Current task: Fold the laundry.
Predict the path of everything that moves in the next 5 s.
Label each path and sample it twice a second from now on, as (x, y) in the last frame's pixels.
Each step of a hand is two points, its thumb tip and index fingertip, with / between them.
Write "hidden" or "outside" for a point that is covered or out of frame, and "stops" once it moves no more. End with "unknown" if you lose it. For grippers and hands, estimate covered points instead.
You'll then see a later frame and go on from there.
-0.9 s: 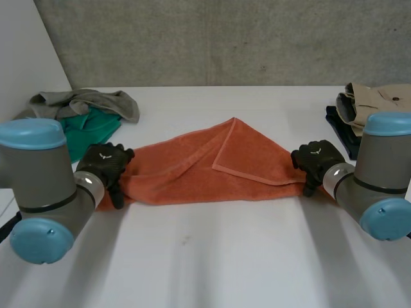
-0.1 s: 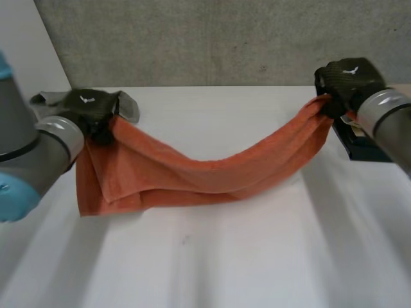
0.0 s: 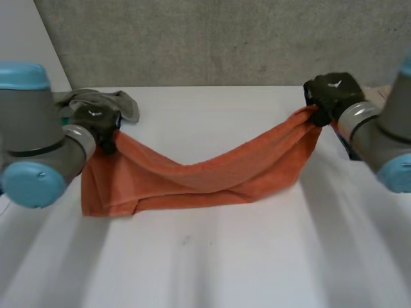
orange towel: (199, 172) (202, 175) (205, 175) (203, 139) (200, 103) (200, 80) (213, 112) (225, 143) (205, 130) (187, 111) (174, 105)
left robot hand: (111, 151)/(118, 132) (116, 185)/(132, 142) (139, 196)/(155, 160) (114, 140)/(126, 110) (89, 83)/(97, 61) (73, 47)/(79, 30) (92, 93)/(99, 76) (111, 140)/(120, 122) (118, 95)/(128, 76) (123, 44)/(133, 28) outside
right robot hand: (316, 122)/(310, 105) (296, 153)/(286, 99) (302, 187)/(285, 135) outside outside outside outside (320, 173)/(310, 130) (298, 180)/(293, 133) (274, 183)/(279, 133) (306, 145)/(322, 111)

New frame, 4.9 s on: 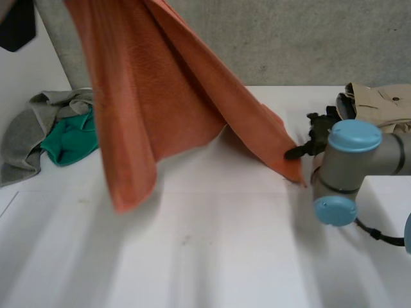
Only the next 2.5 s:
orange towel: (173, 93) (177, 151) (195, 83) (209, 67) (220, 139) (228, 191)
left robot hand: outside (58, 93)/(66, 80) outside outside (88, 160)/(102, 145) (73, 244)/(100, 223)
right robot hand: (287, 155)/(308, 116) (380, 103)/(378, 90) outside outside (365, 154)/(355, 138) (398, 232)/(379, 215)

